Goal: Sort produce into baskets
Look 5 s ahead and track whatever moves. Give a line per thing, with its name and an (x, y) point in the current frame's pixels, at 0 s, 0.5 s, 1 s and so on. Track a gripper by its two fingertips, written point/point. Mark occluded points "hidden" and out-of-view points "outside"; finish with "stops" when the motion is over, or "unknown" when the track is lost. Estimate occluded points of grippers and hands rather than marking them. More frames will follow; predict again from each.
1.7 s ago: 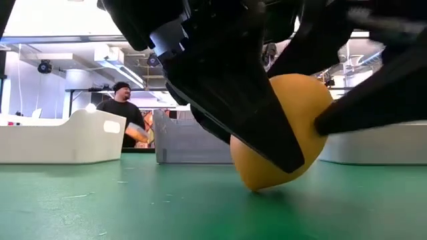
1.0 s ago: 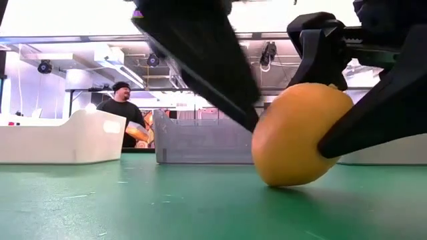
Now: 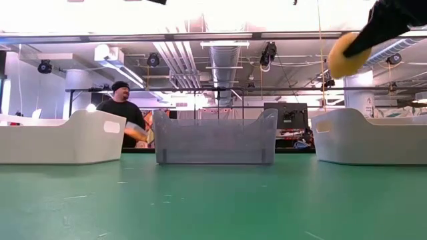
yellow mango: (349, 55) (362, 87) (376, 118) hidden hidden hidden hidden hidden hidden hidden hidden
red strawberry: hidden hidden hidden hidden hidden hidden hidden hidden (282, 43) (243, 119) (226, 151)
robot's left gripper: outside/(165, 1) (132, 10)/(143, 10) (133, 6)/(143, 8) outside (271, 12)/(277, 10) outside outside outside outside outside outside
robot's right gripper: (346, 53)/(346, 52) (358, 83)/(358, 81) (375, 119)/(374, 112) (366, 67)/(368, 79) outside outside outside outside (279, 46)/(278, 49) (227, 128)/(228, 128) (229, 123)/(231, 124)

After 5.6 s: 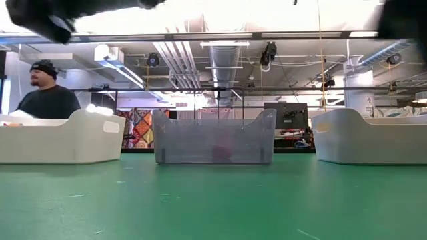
red strawberry: hidden hidden hidden hidden hidden (262, 71) (241, 97) (241, 131) (244, 150) stops
robot's left gripper: outside outside outside (224, 2)/(236, 3) (219, 5)/(230, 6) outside outside outside outside outside outside
robot's right gripper: outside/(418, 66) outside outside outside outside (330, 49)/(329, 53) (233, 97)/(234, 97) (243, 130)/(245, 129) (232, 121)/(236, 122) (283, 99)/(292, 97) (320, 136)/(333, 135)

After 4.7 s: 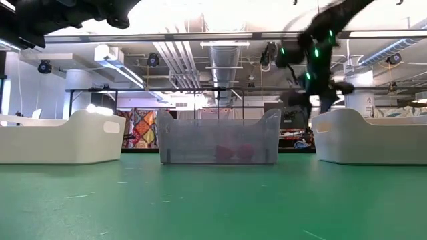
dark red berry: hidden hidden hidden hidden hidden hidden hidden (245, 114) (225, 137) (229, 145) (232, 152)
robot's left gripper: outside outside outside outside outside outside outside outside outside outside (185, 41)/(189, 34)
robot's right gripper: (308, 120)/(320, 117) (322, 140)/(335, 139) (320, 151)/(332, 151) (323, 152)/(330, 151) (320, 152)/(330, 151) (320, 151)/(327, 150) (288, 118)/(292, 118) (236, 97)/(239, 99) (232, 138)/(235, 138) (244, 96)/(252, 98) (311, 114)/(316, 110)

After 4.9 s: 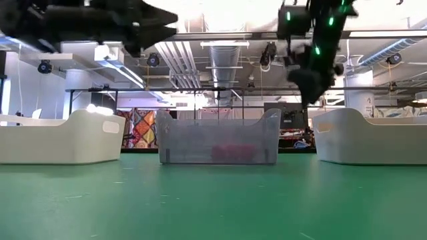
robot's left gripper: (178, 31)/(179, 21) (203, 72)/(207, 70) (199, 55)/(204, 49) (196, 24)/(202, 15) (180, 3)/outside (152, 55)/(157, 53) (151, 89)/(155, 88) (164, 107)/(168, 106) (196, 113)/(198, 109) (191, 140)/(188, 140) (194, 152)/(189, 154)
robot's right gripper: (304, 106)/(312, 102) (348, 133)/(348, 129) (363, 143)/(357, 138) (374, 154)/(369, 151) (352, 153)/(352, 152) (263, 148)/(268, 149) (218, 151)/(224, 153) (200, 136)/(211, 142) (227, 95)/(239, 102) (246, 66)/(259, 71) (252, 78)/(267, 81)

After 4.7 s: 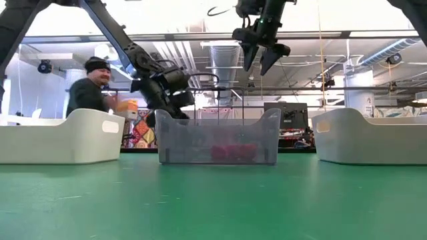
robot's left gripper: (193, 145)/(188, 147) (194, 153)/(190, 155) (191, 152)/(190, 153) (164, 104)/(165, 103) (126, 33)/(128, 28) (75, 76)/(79, 75) (36, 134)/(41, 134) (42, 137)/(50, 137) (104, 105)/(111, 105) (110, 133)/(119, 134) (102, 137)/(112, 139)
robot's right gripper: (249, 70)/(263, 74) (255, 84)/(269, 86) (251, 75)/(262, 78) (237, 65)/(245, 67) (226, 69)/(233, 72) (224, 53)/(231, 58) (219, 48)/(225, 53) (216, 44)/(224, 51) (217, 24)/(226, 33) (228, 35)/(237, 43) (238, 43)/(246, 47)

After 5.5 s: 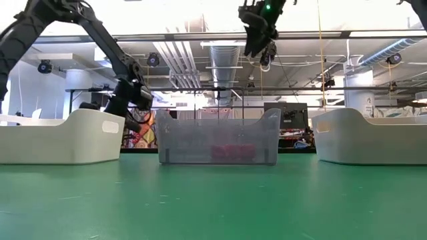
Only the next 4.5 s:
small green produce: hidden hidden hidden (119, 151) hidden hidden hidden hidden hidden (119, 73)
robot's left gripper: (96, 141)/(104, 144) (95, 135)/(104, 138) (89, 148)/(97, 149) (117, 143)/(126, 144) (119, 149)/(128, 149) (119, 141)/(128, 142) (112, 145)/(120, 145) (106, 155)/(115, 155) (116, 150)/(119, 150) (130, 95)/(134, 95)
robot's right gripper: (247, 55)/(253, 56) (261, 65)/(266, 66) (280, 68)/(287, 69) (283, 65)/(290, 67) (286, 67)/(294, 69) (286, 67)/(294, 69) (285, 67)/(293, 69) (287, 68)/(295, 70) (288, 68)/(294, 69) (264, 65)/(269, 66)

